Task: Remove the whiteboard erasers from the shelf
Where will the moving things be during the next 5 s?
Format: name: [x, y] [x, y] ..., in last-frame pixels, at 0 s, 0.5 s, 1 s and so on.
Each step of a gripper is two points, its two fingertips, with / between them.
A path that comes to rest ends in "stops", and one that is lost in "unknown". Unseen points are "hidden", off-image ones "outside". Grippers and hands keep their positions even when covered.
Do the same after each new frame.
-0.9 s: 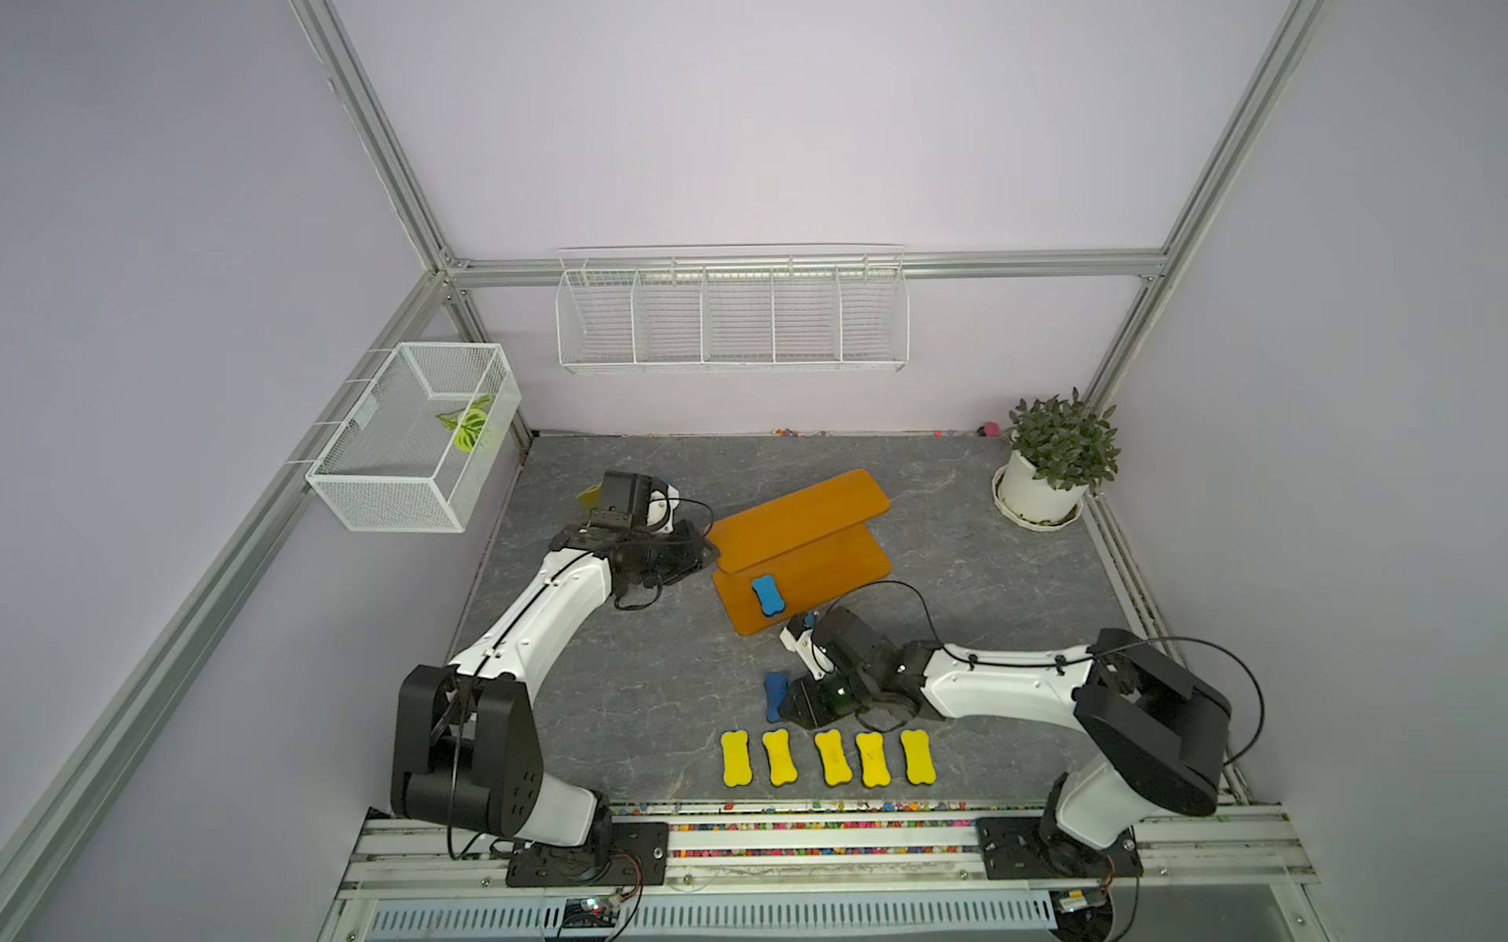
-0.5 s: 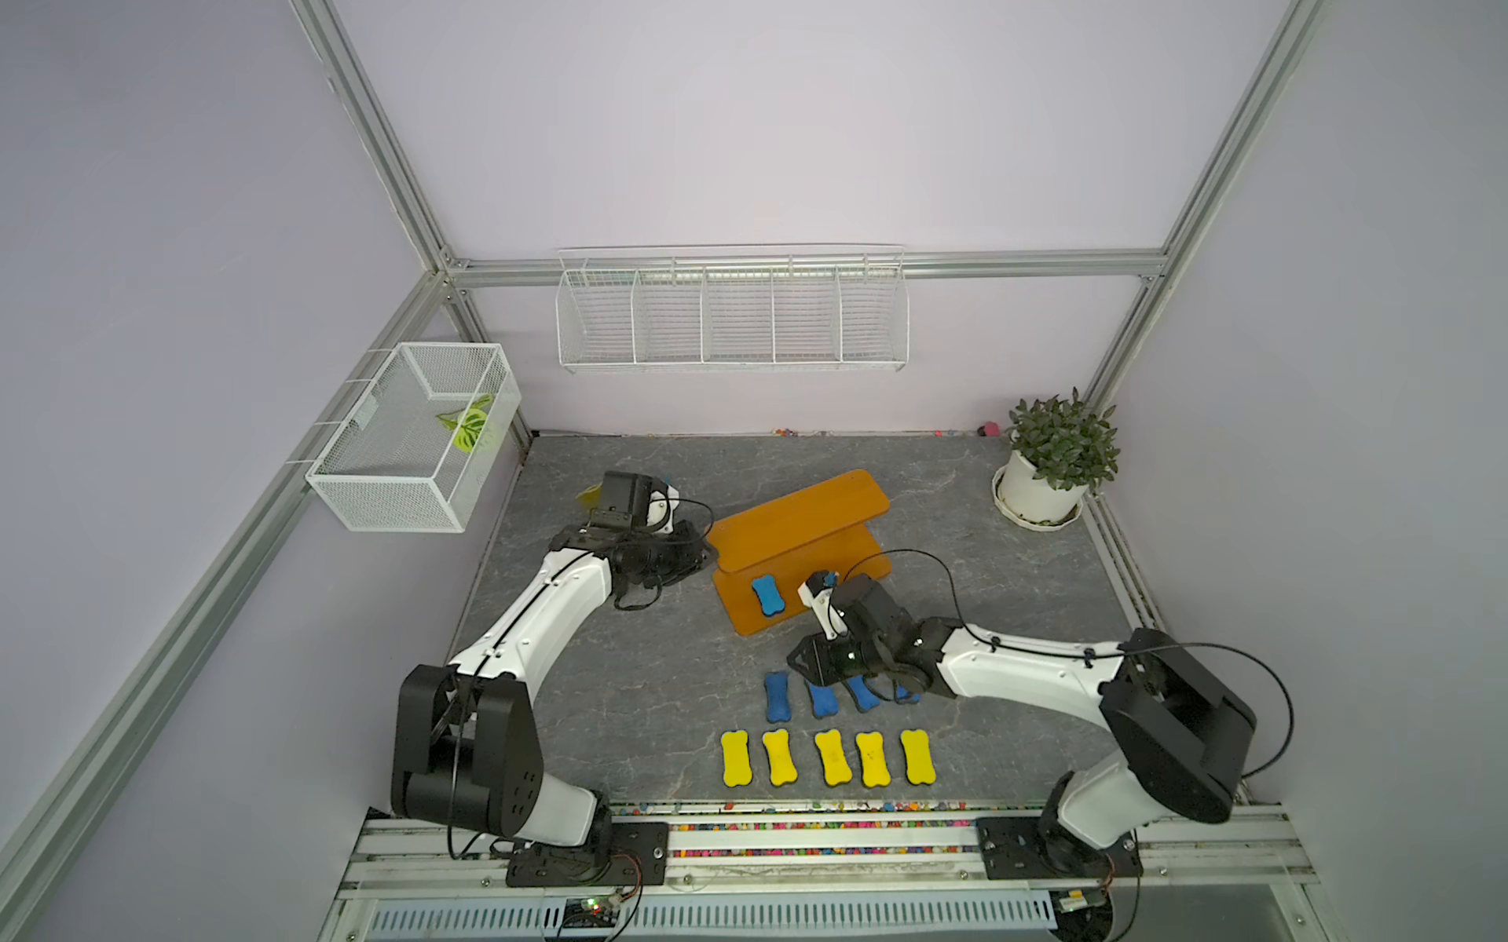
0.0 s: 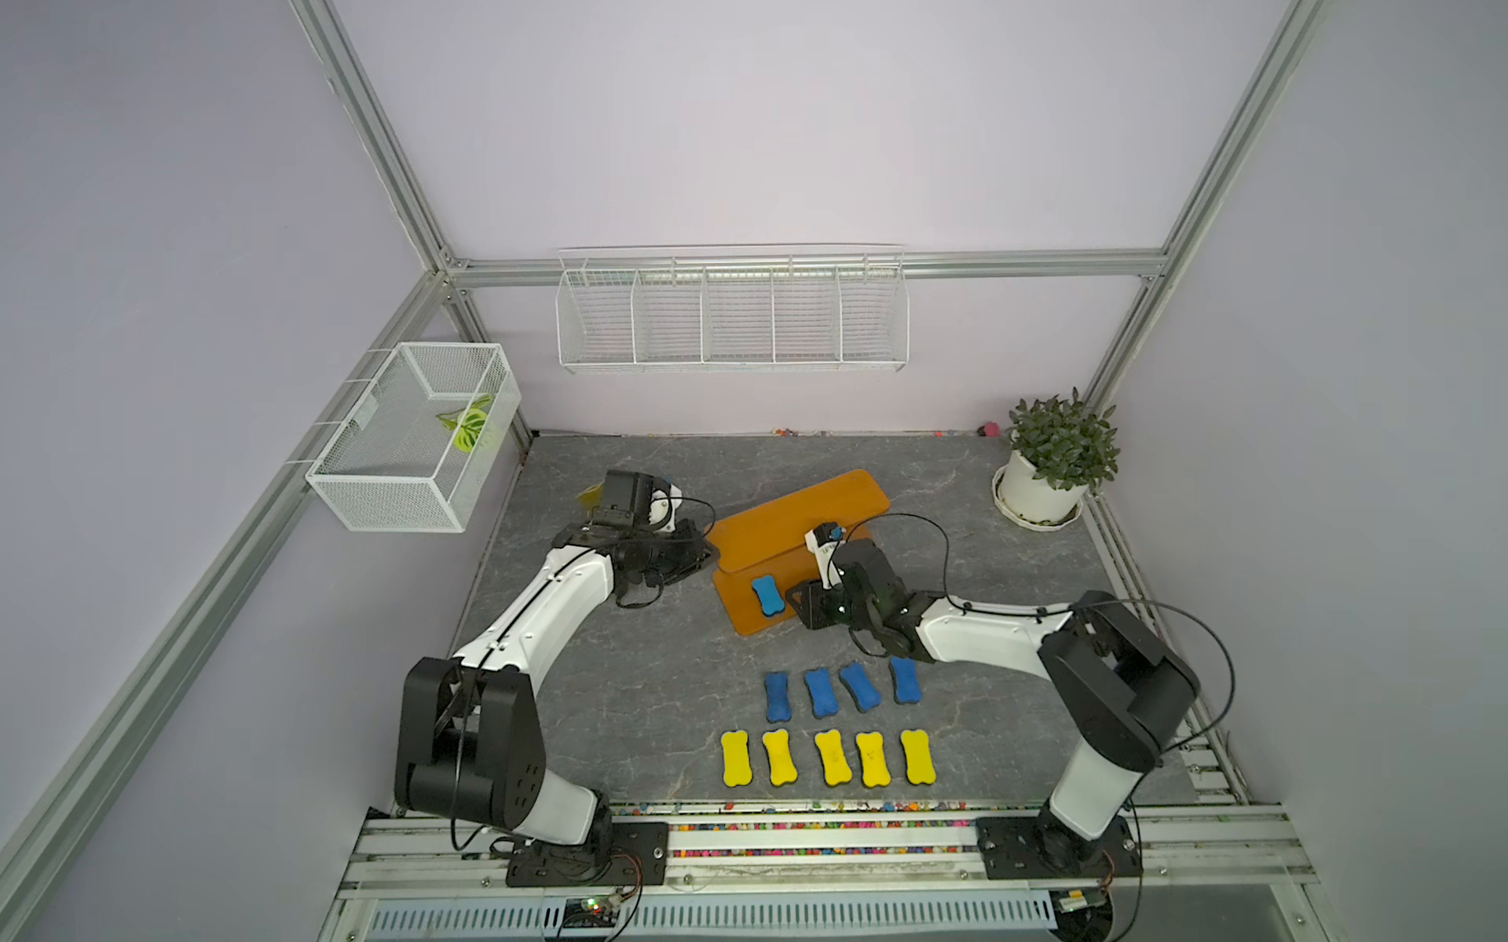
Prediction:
light blue whiteboard eraser: [768, 593] [768, 593] [768, 593] [768, 593] [767, 593] [767, 592] [766, 591] [757, 596] [746, 621] [739, 659] [736, 680]
right gripper: [787, 608]/[789, 591] [780, 603]/[778, 586] [775, 612]/[773, 598] [780, 612]/[778, 596] [778, 610]/[775, 594] [775, 608]/[773, 593] [773, 605]/[770, 591] [768, 610]/[766, 596] [759, 631]/[757, 617] [750, 665]/[749, 651] [747, 687]/[745, 672]

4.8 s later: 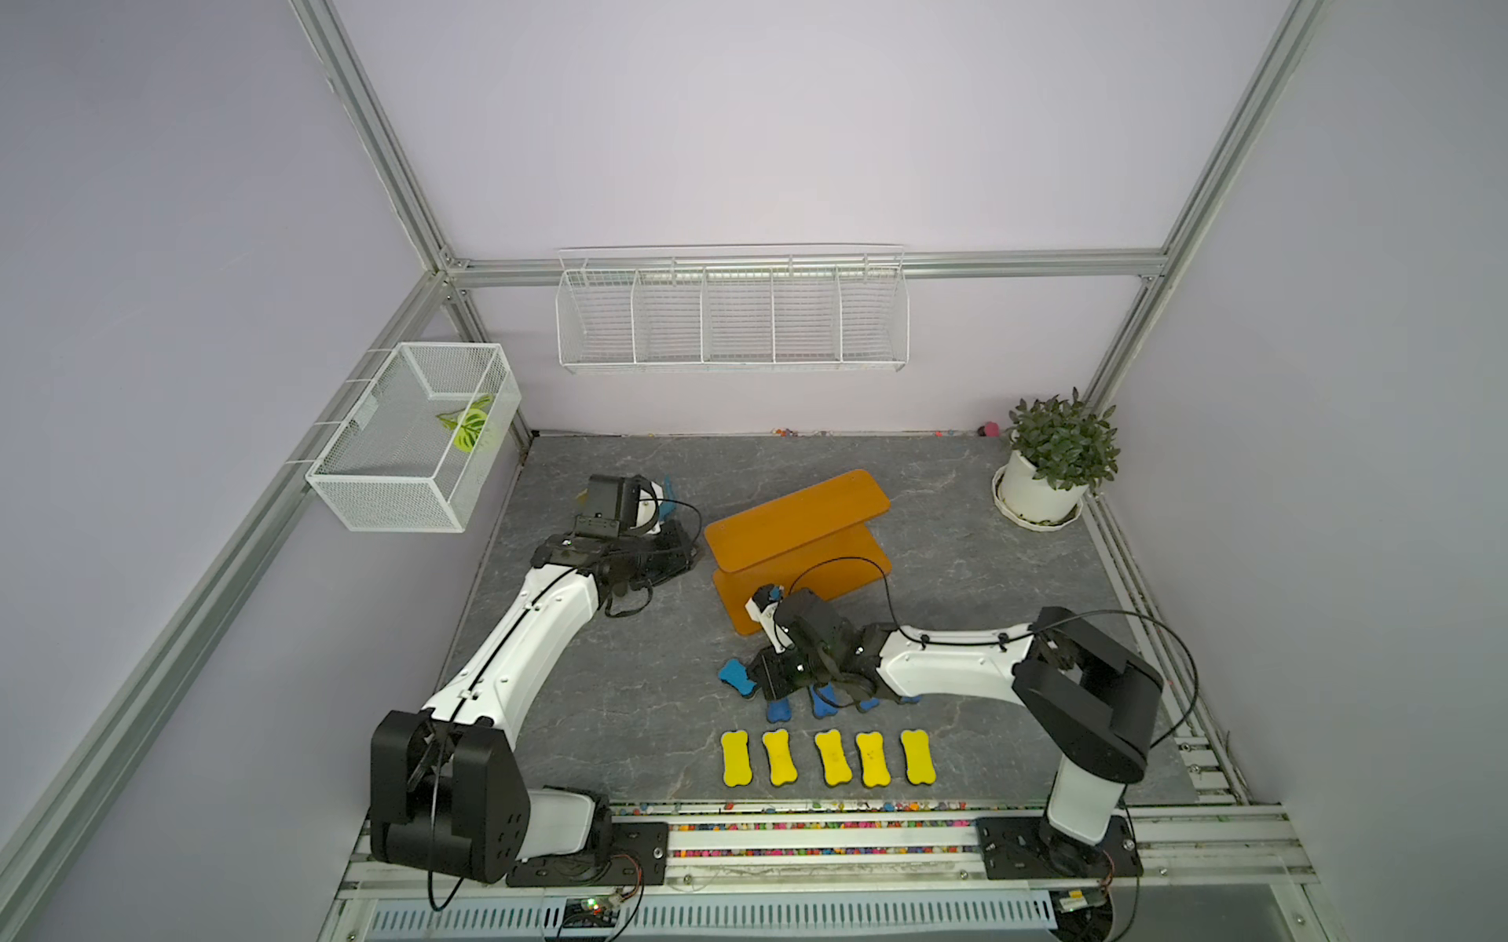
left gripper: [697, 560]/[693, 544] [697, 560]/[693, 544] [697, 560]/[693, 544] [697, 560]/[693, 544] [697, 560]/[693, 544] [697, 560]/[693, 544] [697, 560]/[693, 544] [693, 567]/[689, 549] [674, 594]/[669, 574] [655, 595]/[651, 578] [641, 593]/[638, 577]
right gripper: [749, 681]/[747, 666] [744, 697]/[743, 681] [737, 710]/[739, 690] [737, 710]/[742, 690] [758, 700]/[759, 683] [762, 714]/[760, 695] [760, 712]/[754, 693] [789, 691]/[783, 672] [904, 621]/[902, 601] [947, 602]/[947, 582] [967, 591]/[971, 568]

